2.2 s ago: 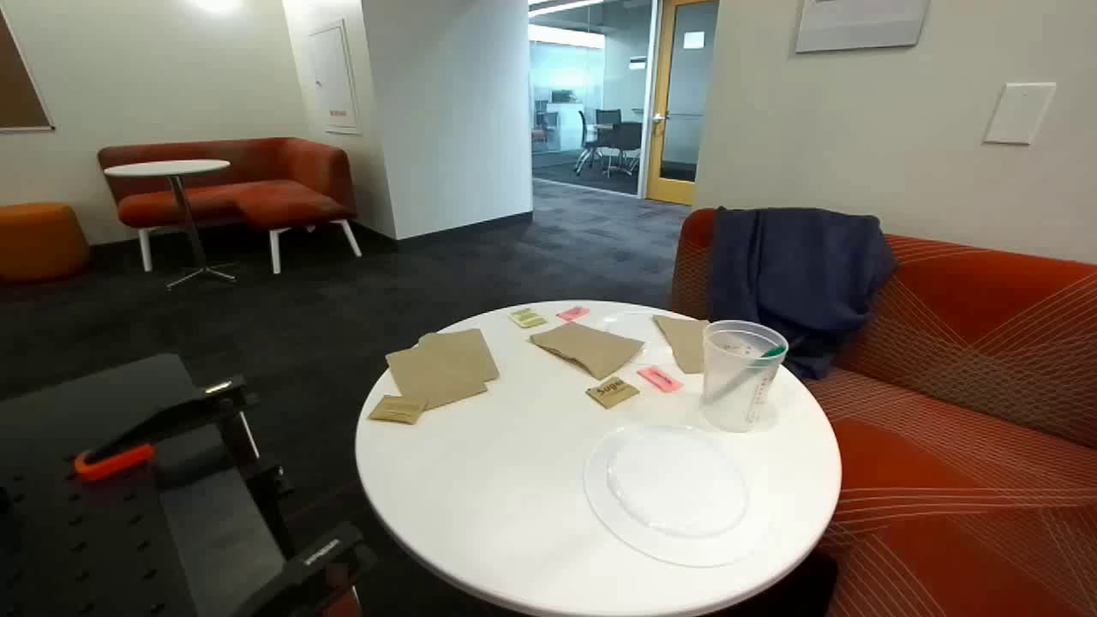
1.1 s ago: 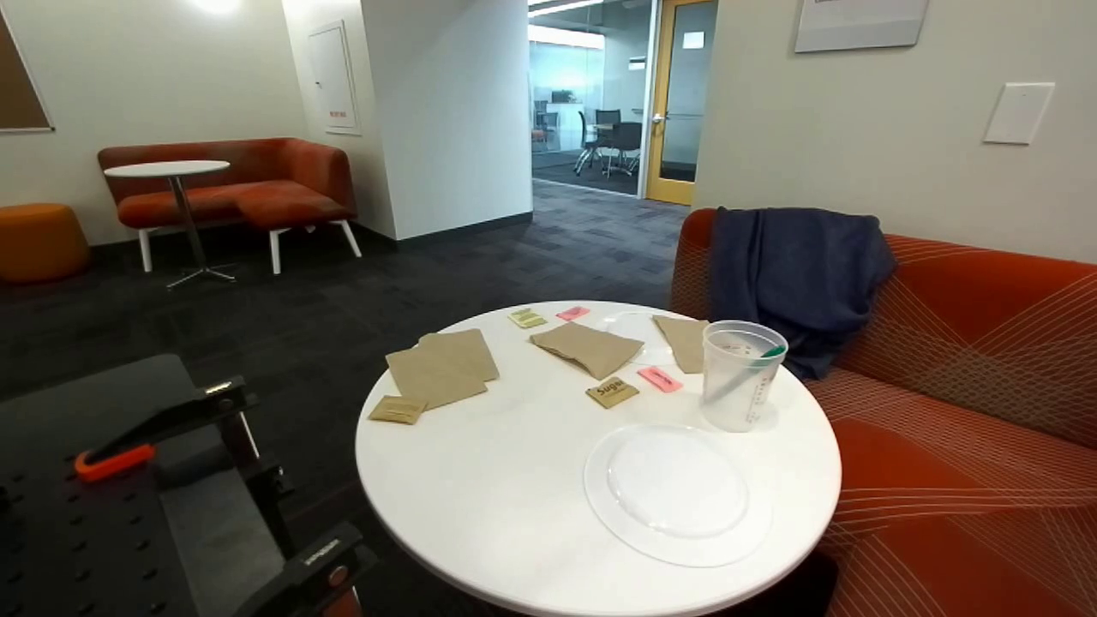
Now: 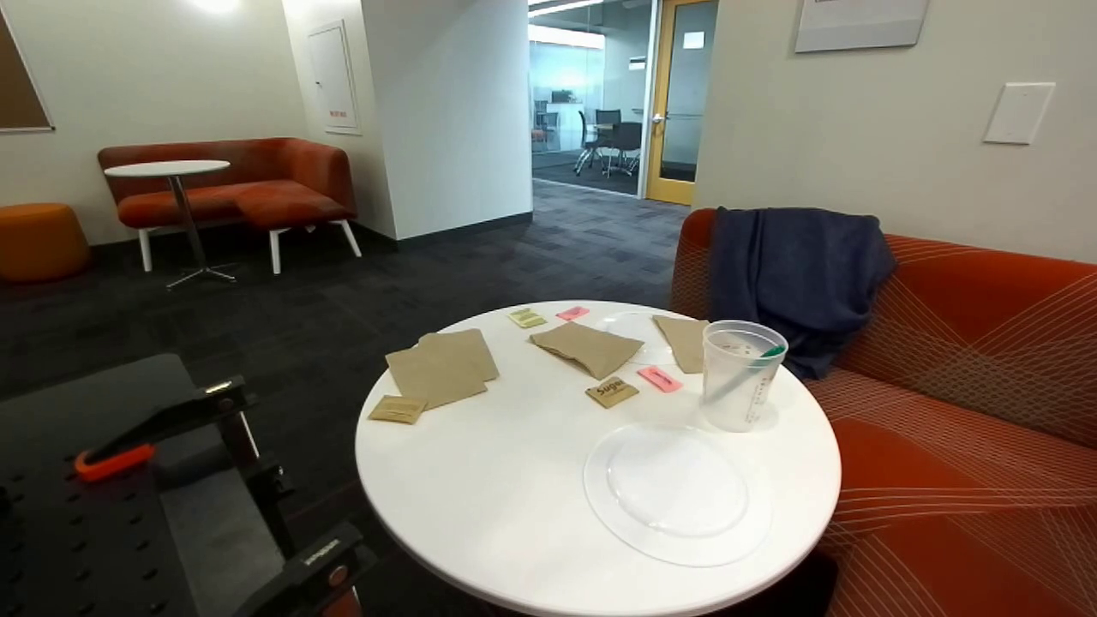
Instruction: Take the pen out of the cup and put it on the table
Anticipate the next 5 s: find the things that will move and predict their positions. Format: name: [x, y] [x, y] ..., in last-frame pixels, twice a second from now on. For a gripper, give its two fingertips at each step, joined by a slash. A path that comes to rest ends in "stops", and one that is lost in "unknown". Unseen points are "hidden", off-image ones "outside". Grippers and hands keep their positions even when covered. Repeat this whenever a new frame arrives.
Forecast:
gripper: outside outside outside/[664, 0] [711, 55]/[703, 56] [722, 116]/[721, 110] [721, 132]/[723, 124] [721, 136]/[724, 127] [724, 158]/[736, 141] [726, 181]/[747, 156] [725, 208]/[749, 181] [739, 238]/[755, 218]

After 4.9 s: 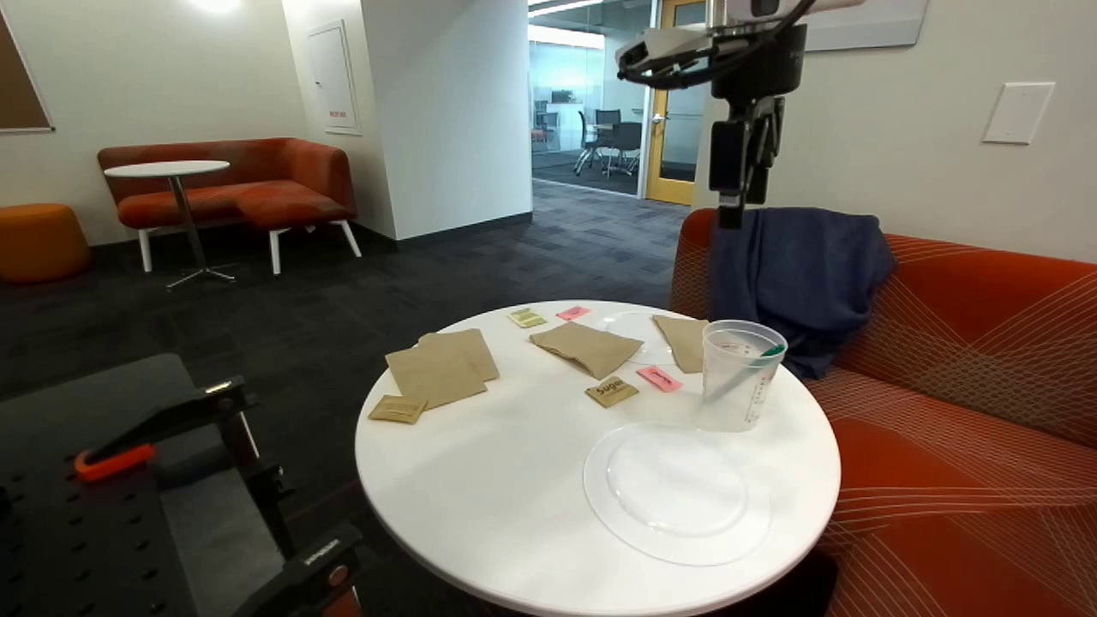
gripper: [735, 229]/[755, 205] [738, 264]/[752, 246] [728, 289]/[741, 273] [727, 305]/[742, 289] [735, 324]/[749, 309] [743, 336]/[752, 326] [745, 342]/[755, 330] [746, 342]/[755, 332] [747, 343]/[755, 333] [743, 346]/[752, 336] [737, 356]/[747, 346]

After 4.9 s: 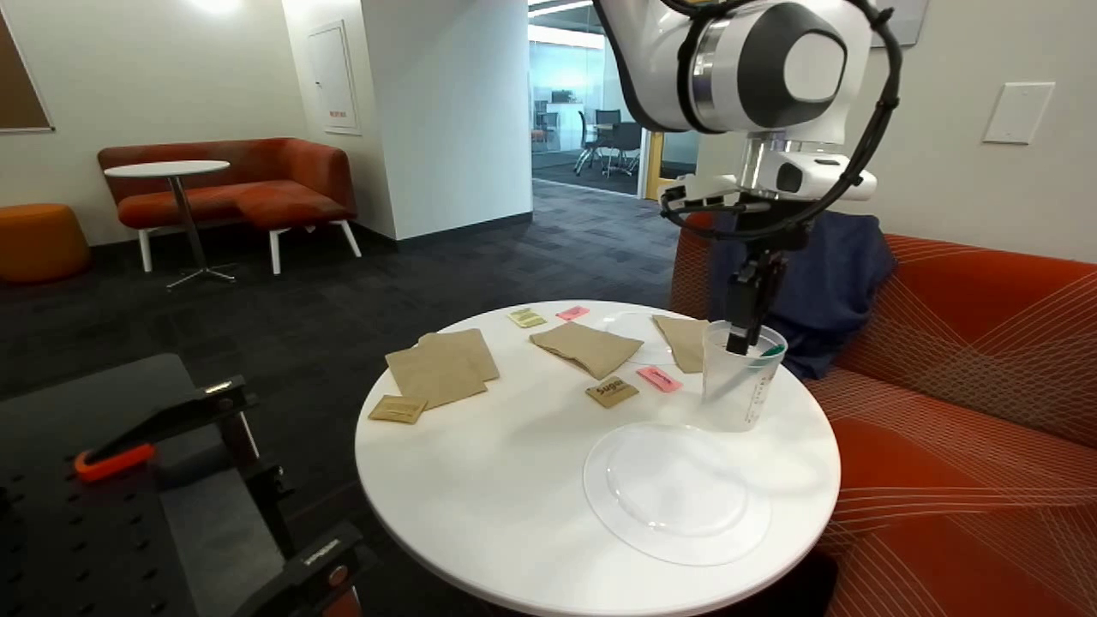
grey marker pen with green cap: [744, 375] [744, 375] [741, 375] [740, 371] [739, 363] [746, 337] [754, 285] [751, 221] [728, 182] [701, 186] [673, 204]
gripper: [738, 355]/[747, 345] [738, 361]/[747, 352] [746, 368]/[756, 359] [753, 370]/[758, 366] [750, 361]/[755, 357] [759, 328]/[763, 324] [765, 271]/[769, 268] [761, 198]/[764, 196] [740, 156]/[740, 155] [713, 147]/[708, 147] [685, 164]/[676, 165]

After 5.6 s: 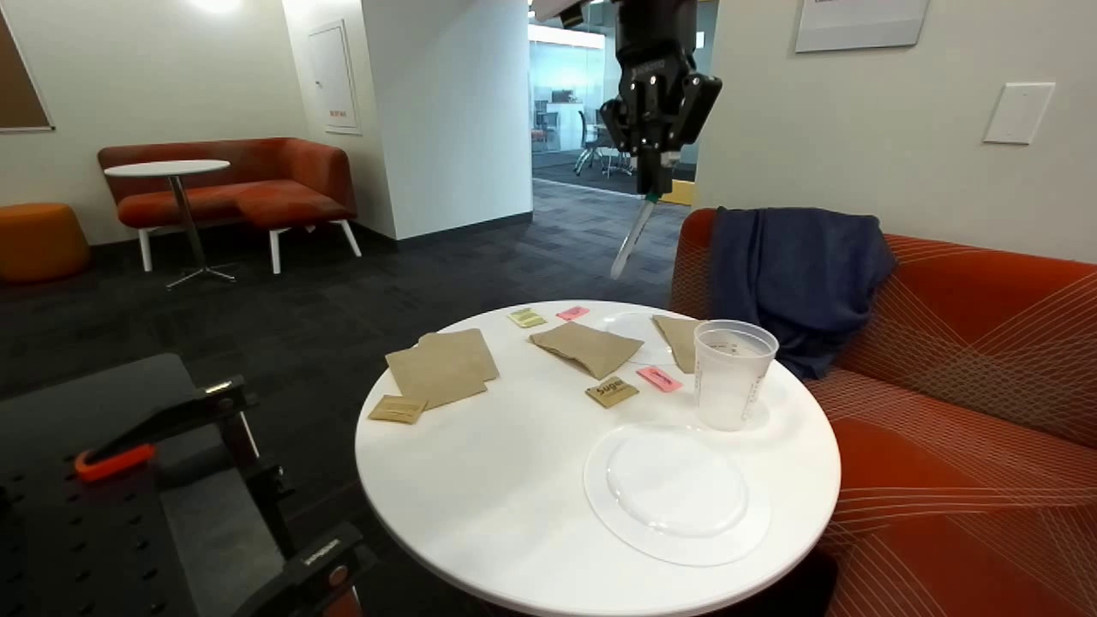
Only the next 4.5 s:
grey marker pen with green cap: [639, 225] [617, 250] [592, 278] [574, 305] [558, 332] [541, 363] [533, 388] [528, 388] stops
gripper: [661, 194]/[649, 195] [636, 226]/[623, 226] [607, 254]/[595, 253] [591, 280]/[579, 279] [572, 310]/[561, 309] [552, 334]/[541, 333] [561, 344]/[528, 340] [580, 318]/[522, 313] [587, 270]/[529, 268] [571, 223]/[516, 224]

